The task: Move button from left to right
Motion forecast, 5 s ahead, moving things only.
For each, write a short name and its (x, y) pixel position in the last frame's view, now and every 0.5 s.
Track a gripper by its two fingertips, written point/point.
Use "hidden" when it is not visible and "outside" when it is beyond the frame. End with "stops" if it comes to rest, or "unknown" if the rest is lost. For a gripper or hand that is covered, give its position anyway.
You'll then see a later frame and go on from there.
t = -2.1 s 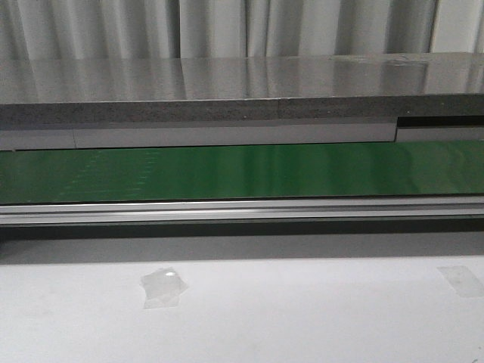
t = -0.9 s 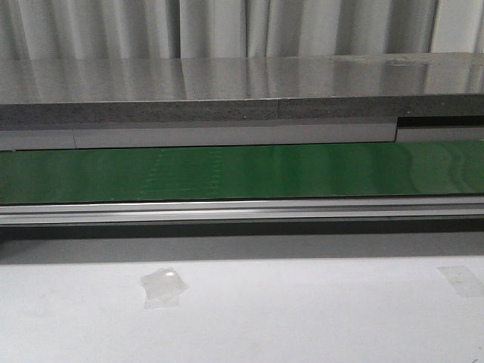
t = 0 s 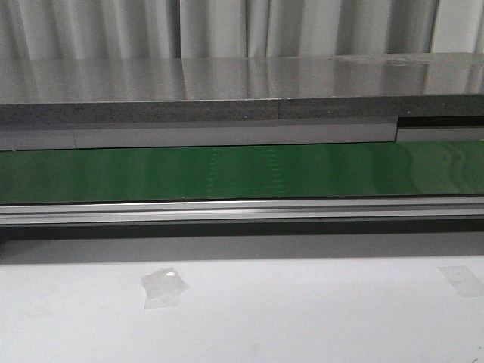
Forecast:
yellow and black push button: hidden hidden hidden hidden (0, 168) (30, 168) (65, 168) (104, 167) (143, 167) (182, 165) (219, 165)

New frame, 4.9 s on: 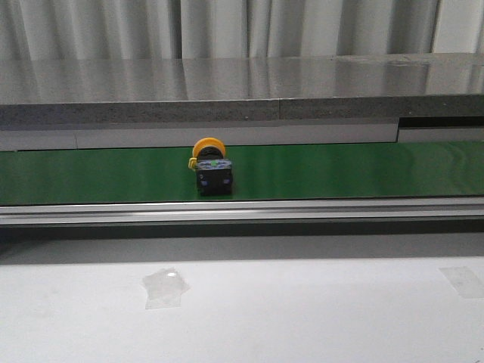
yellow and black push button: (212, 165) (248, 164) (289, 163) (328, 163) (368, 162) (407, 161) (445, 162) (445, 161) (446, 88) hidden hidden
robot's right gripper: outside outside outside outside outside (447, 111)/outside (437, 164)/outside (445, 174)/(473, 167) (452, 98)/(481, 92) outside outside

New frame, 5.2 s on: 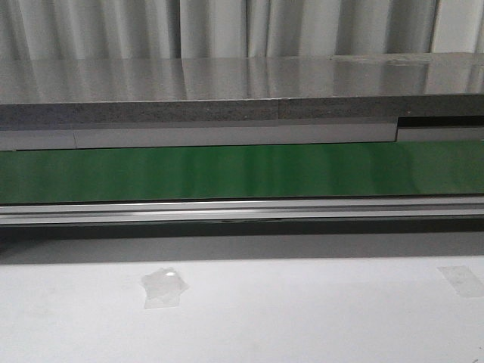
robot's right gripper: outside outside outside outside (455, 30)/outside outside outside stops

